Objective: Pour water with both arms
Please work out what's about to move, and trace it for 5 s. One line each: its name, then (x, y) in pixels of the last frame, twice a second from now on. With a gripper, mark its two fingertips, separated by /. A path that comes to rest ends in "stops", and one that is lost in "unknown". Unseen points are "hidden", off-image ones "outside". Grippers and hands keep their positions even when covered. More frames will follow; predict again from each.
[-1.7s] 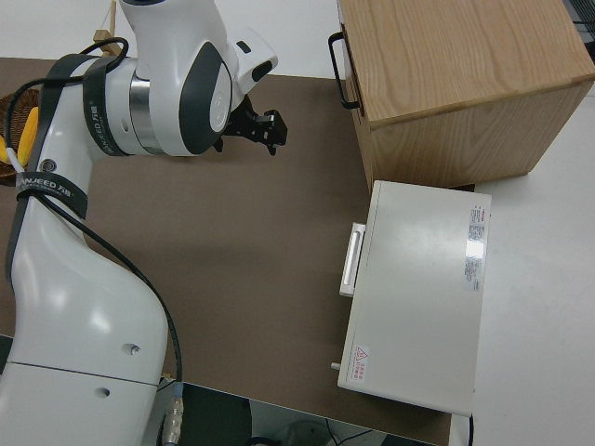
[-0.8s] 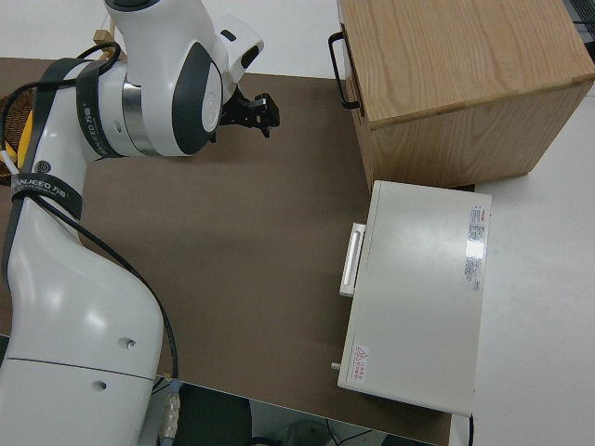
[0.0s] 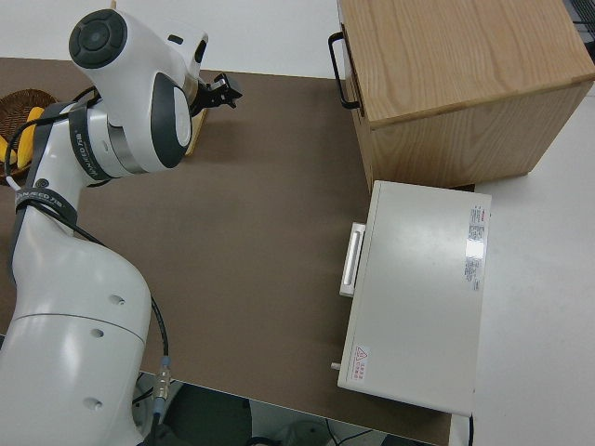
robot's right gripper: (232, 105)/(191, 123) (217, 94)/(179, 115) (202, 95)/(166, 117) (192, 90)/(161, 116) (185, 76)/(156, 103) (183, 78)/(155, 104) (182, 71)/(159, 101) (180, 70)/(160, 95) (175, 73)/(159, 93) (171, 79)/(162, 89) (173, 81)/(166, 90)

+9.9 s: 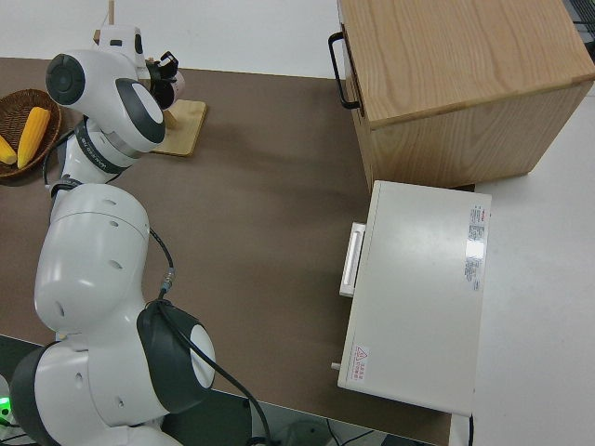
pink mug: (165, 87) (169, 88) (172, 89) (177, 89) (189, 91) (211, 96) (213, 117) (179, 135) (125, 147) (83, 159) (64, 169)
robot's right gripper: (173, 79)/(171, 80) (176, 79)/(174, 81) (179, 81)/(178, 83) (181, 81)/(180, 83) (197, 83)/(195, 84) (224, 86)/(222, 88) (237, 106)/(235, 107) (200, 141)/(197, 141) (132, 157)/(130, 156) (75, 173)/(73, 172) (57, 184)/(56, 182)

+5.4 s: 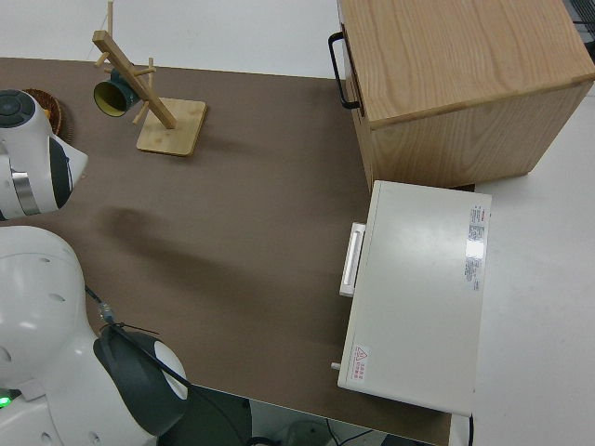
robot's right gripper: (52, 191)/(51, 189) (49, 200)/(48, 199) (48, 208)/(48, 206) (48, 209)/(47, 207) (54, 213)/(49, 195) (54, 217)/(44, 186) (48, 211)/(39, 178) (45, 209)/(36, 176) (61, 210)/(48, 181) (89, 186)/(62, 166) (128, 167)/(92, 160)

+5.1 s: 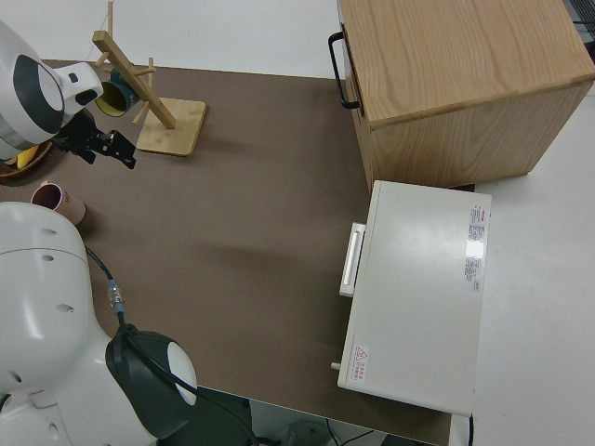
robot's left gripper: outside outside (12, 244)/outside (19, 249)/(2, 240) (21, 245)/(3, 236) (20, 239)/(2, 231) stops
robot's right gripper: (132, 166)/(95, 161) (189, 151)/(148, 159) (251, 145)/(205, 155) (259, 154)/(211, 160) (254, 144)/(206, 151) (252, 138)/(203, 145) stops

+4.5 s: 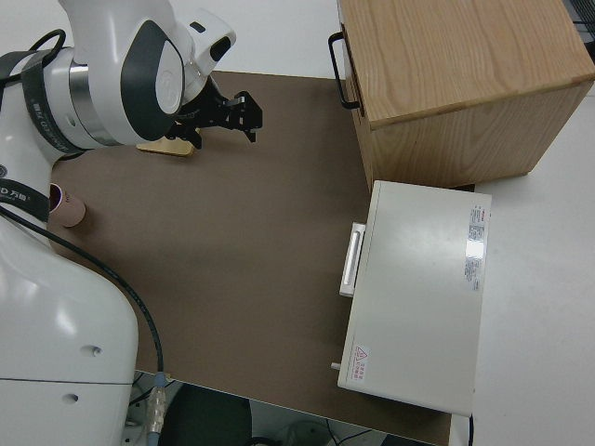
robot's left gripper: (17, 239)/outside (17, 240)/outside (17, 239)/outside (17, 234)/outside (12, 237)/outside (3, 218)/outside outside outside outside outside outside

